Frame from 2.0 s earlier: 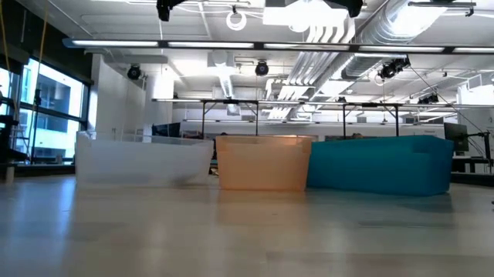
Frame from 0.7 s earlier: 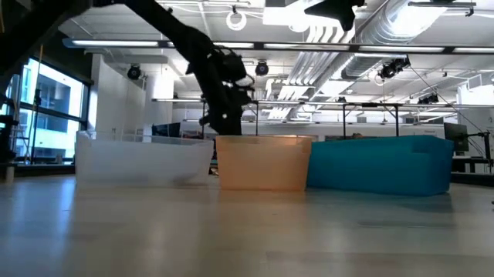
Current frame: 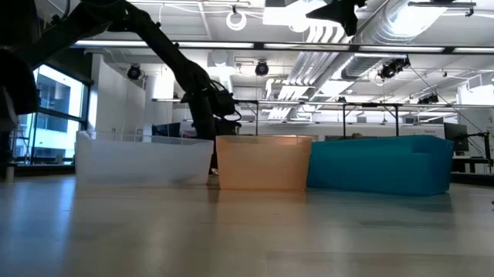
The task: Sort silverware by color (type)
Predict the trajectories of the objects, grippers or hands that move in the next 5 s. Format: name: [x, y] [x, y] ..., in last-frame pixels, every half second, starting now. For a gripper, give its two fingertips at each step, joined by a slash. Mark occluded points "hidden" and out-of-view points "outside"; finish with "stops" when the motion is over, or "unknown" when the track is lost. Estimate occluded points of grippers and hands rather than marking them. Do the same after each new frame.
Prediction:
robot's left gripper: [215, 171]/[221, 170] [213, 173]/[218, 172] [215, 173]/[217, 173] [216, 175]/[217, 175] [216, 171]/[216, 171] [212, 167]/[212, 167] [201, 168]/[201, 168] [191, 167]/[191, 167] [182, 172]/[182, 172] [184, 172]/[184, 172] [185, 164]/[185, 164]

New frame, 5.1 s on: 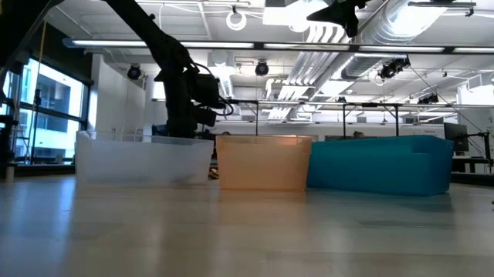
gray utensil: hidden hidden hidden hidden hidden hidden hidden hidden [216, 63] [214, 16] [217, 11]
robot's left gripper: [187, 163]/[187, 163] [209, 152]/[211, 152] [227, 159]/[229, 159] [225, 168]/[226, 169] [222, 174]/[222, 176] [223, 175]/[223, 175] [223, 175]/[223, 175] [226, 141]/[226, 141] [224, 53]/[224, 53] outside outside
robot's right gripper: outside/[306, 18] outside/[306, 19] [298, 10]/[302, 29] [298, 8]/[302, 28] [298, 8]/[302, 28] [298, 7]/[302, 27] [298, 8]/[302, 28] [299, 9]/[302, 28] [299, 7]/[302, 27] outside/[296, 6] outside

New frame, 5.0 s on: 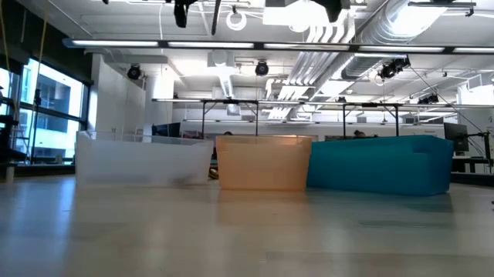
gray utensil: [217, 11] [221, 6] [221, 6] [221, 6] [217, 8] [188, 31] [142, 99] [145, 141] hidden hidden hidden
robot's left gripper: outside outside outside outside outside [203, 22]/[203, 22] [163, 101]/[163, 101] [164, 142]/[164, 142] [155, 172]/[155, 172] [155, 179]/[155, 179] [155, 179]/[154, 180]

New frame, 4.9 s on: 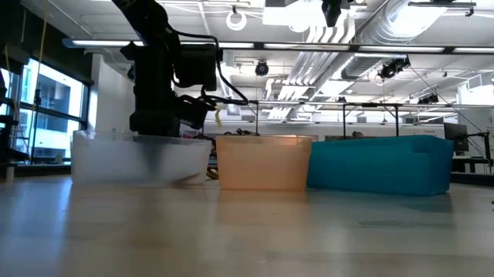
robot's left gripper: [155, 179]/[155, 180] [152, 176]/[151, 178] [155, 156]/[153, 157] [197, 69]/[199, 61] outside outside outside outside outside outside outside

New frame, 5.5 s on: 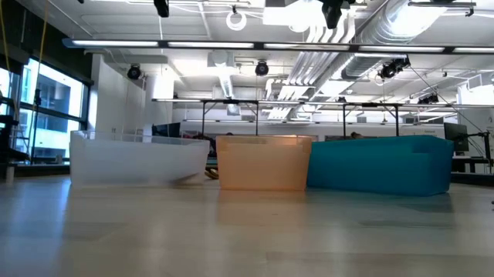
robot's right gripper: outside outside outside outside outside/[479, 37] outside outside outside outside outside outside

